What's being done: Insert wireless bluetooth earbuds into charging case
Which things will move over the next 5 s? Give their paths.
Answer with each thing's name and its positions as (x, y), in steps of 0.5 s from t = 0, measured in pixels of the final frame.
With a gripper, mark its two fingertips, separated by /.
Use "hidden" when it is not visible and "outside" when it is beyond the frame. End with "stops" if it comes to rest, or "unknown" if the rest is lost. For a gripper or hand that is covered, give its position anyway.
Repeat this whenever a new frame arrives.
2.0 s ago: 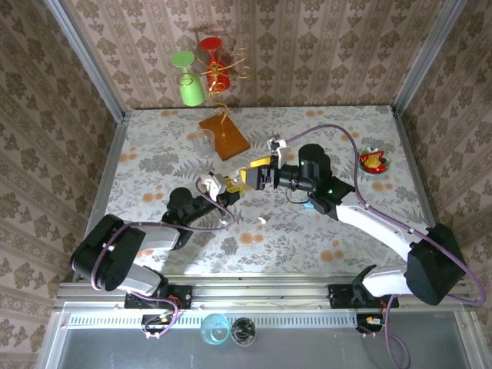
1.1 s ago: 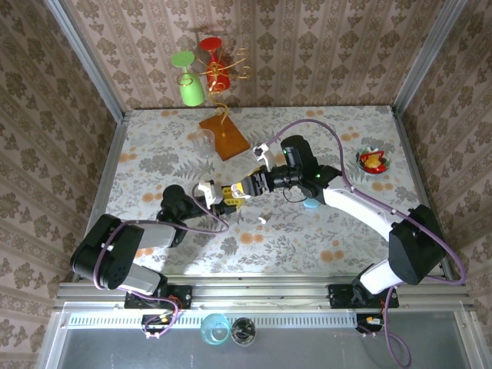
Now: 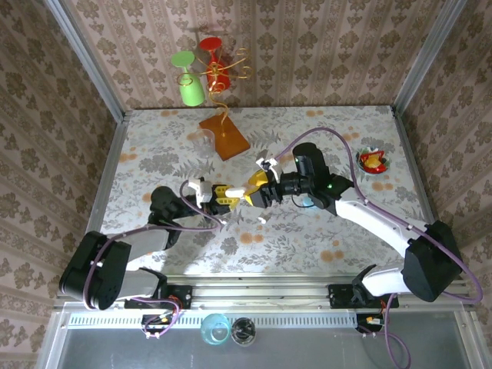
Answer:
white rectangular charging case: (235, 192) (239, 190) (242, 188) (257, 189) (278, 191) stops
white rounded charging case: hidden hidden hidden hidden hidden hidden hidden hidden (296, 188) (291, 186) (285, 184)
robot's left gripper: (238, 192)/(239, 198) (239, 193)/(240, 199) (237, 186)/(241, 203) (218, 175)/(233, 201) (212, 184)/(228, 209) (213, 185)/(228, 209) (214, 185)/(229, 209) (215, 186)/(230, 209) (215, 184)/(230, 208) (209, 175)/(229, 190) (204, 176)/(225, 179)
robot's right gripper: (244, 195)/(248, 181) (242, 194)/(243, 186) (243, 192)/(243, 189) (267, 176)/(269, 174) (281, 187)/(284, 187) (281, 188)/(293, 189) (292, 167)/(310, 159) (297, 180)/(311, 169) (298, 180)/(308, 173) (295, 180)/(303, 173) (272, 183)/(278, 172)

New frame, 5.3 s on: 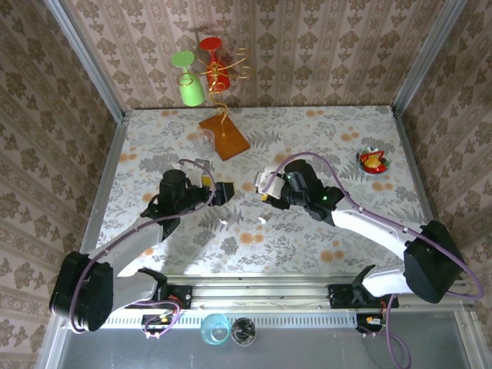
robot's left gripper: (214, 179)/(234, 183) (241, 187)/(252, 191) (253, 189)/(259, 191) (258, 187)/(260, 188) (254, 185)/(255, 188) (260, 193)/(260, 197) (260, 192)/(260, 196) (256, 186)/(259, 200) (260, 193)/(261, 200) (260, 195)/(261, 198) (258, 192)/(259, 195)
robot's right gripper: (263, 191)/(267, 179) (259, 196)/(261, 183) (254, 197)/(257, 184) (252, 200)/(257, 178) (265, 192)/(272, 171) (265, 197)/(266, 183) (265, 194)/(266, 188) (265, 190)/(266, 186) (261, 190)/(262, 186) (259, 193)/(262, 183) (258, 182)/(265, 170)

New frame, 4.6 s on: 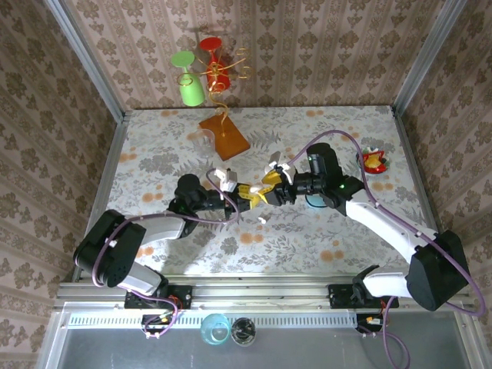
white rounded charging case: (256, 189) (255, 188) (240, 184) (222, 177) (212, 172) (212, 174) (210, 175) (201, 173) (191, 170) stops
robot's left gripper: (260, 194)/(260, 197) (258, 193)/(259, 196) (246, 188)/(247, 191) (225, 178)/(227, 180) (215, 174)/(217, 177) (215, 177)/(218, 179) (214, 179)/(217, 181) (204, 177)/(207, 178) (192, 173)/(195, 174) stops
robot's right gripper: (259, 191)/(263, 179) (259, 181)/(267, 168) (264, 168)/(277, 159) (267, 184)/(279, 185) (246, 222)/(259, 223) (251, 218)/(264, 219) (248, 212)/(260, 213) (249, 206)/(259, 205) (245, 211)/(254, 206) (252, 212)/(257, 209) (262, 219)/(266, 216)

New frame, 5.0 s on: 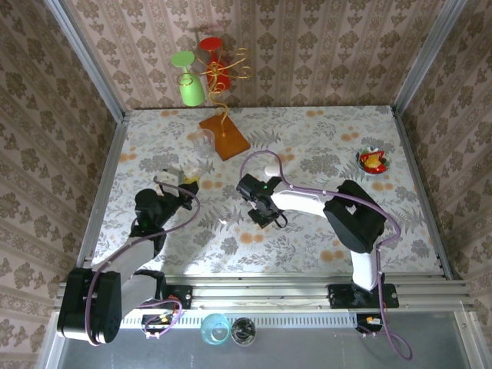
white rounded charging case: (192, 171) (190, 171) (188, 173) (188, 173) (188, 173) (197, 174) (226, 177) (234, 177) (241, 176) stops
white earbud: hidden (275, 226) (275, 226) (276, 227) (276, 227) hidden hidden hidden hidden (246, 176) (245, 176)
robot's left gripper: (193, 175)/(196, 176) (193, 175)/(196, 176) (189, 176)/(192, 177) (189, 176)/(192, 177) (190, 177)/(193, 178) (197, 177)/(200, 179) (227, 181)/(229, 184) (243, 182)/(245, 185) (248, 180)/(251, 183) stops
robot's right gripper: (262, 219)/(266, 216) (268, 224)/(277, 216) (266, 224)/(273, 215) (270, 227)/(274, 220) (271, 227)/(273, 222) (269, 212)/(273, 208) (261, 180)/(266, 179) (252, 168)/(255, 167) (248, 171)/(251, 170) (247, 172)/(250, 172) (246, 175)/(249, 174)

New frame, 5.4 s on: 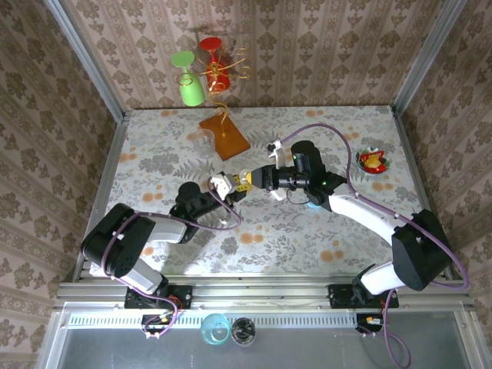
robot's right gripper: (246, 175)/(249, 175) (249, 179)/(251, 178) (250, 177)/(253, 176) (250, 181)/(253, 181) (250, 181)/(253, 181) (249, 184)/(252, 184) (247, 184)/(250, 184) (246, 182)/(255, 183) (252, 184)/(256, 184) (249, 179)/(254, 180) (252, 180)/(259, 180)

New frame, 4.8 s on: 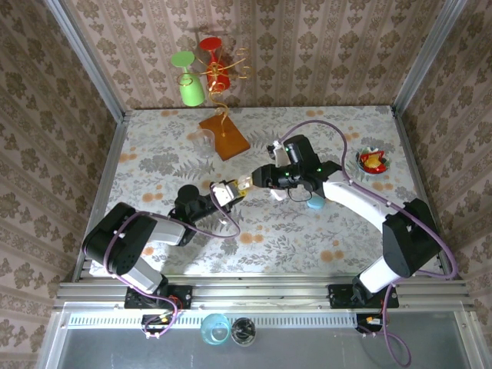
white rounded charging case: (244, 182) (242, 180) (242, 180) (242, 180) (234, 176) (203, 162) (177, 160) (164, 166) stops
white earbud: (223, 221) (223, 221) (223, 221) (223, 221) (223, 221) (223, 221) (223, 221) (223, 221) (226, 224) (231, 228) (242, 231)
robot's left gripper: (245, 184)/(247, 188) (243, 181)/(245, 184) (244, 182)/(246, 185) (244, 182)/(247, 186) (238, 178)/(240, 181) (202, 164)/(205, 166) (177, 165)/(181, 166) (165, 171)/(168, 171) stops
robot's right gripper: (250, 179)/(258, 179) (248, 186)/(254, 186) (247, 185)/(253, 185) (246, 182)/(252, 182) (246, 182)/(254, 182) (240, 201)/(250, 198) (222, 208)/(232, 203) (213, 213)/(223, 205) (215, 216)/(224, 207) (233, 220)/(242, 210) (246, 223)/(251, 218)

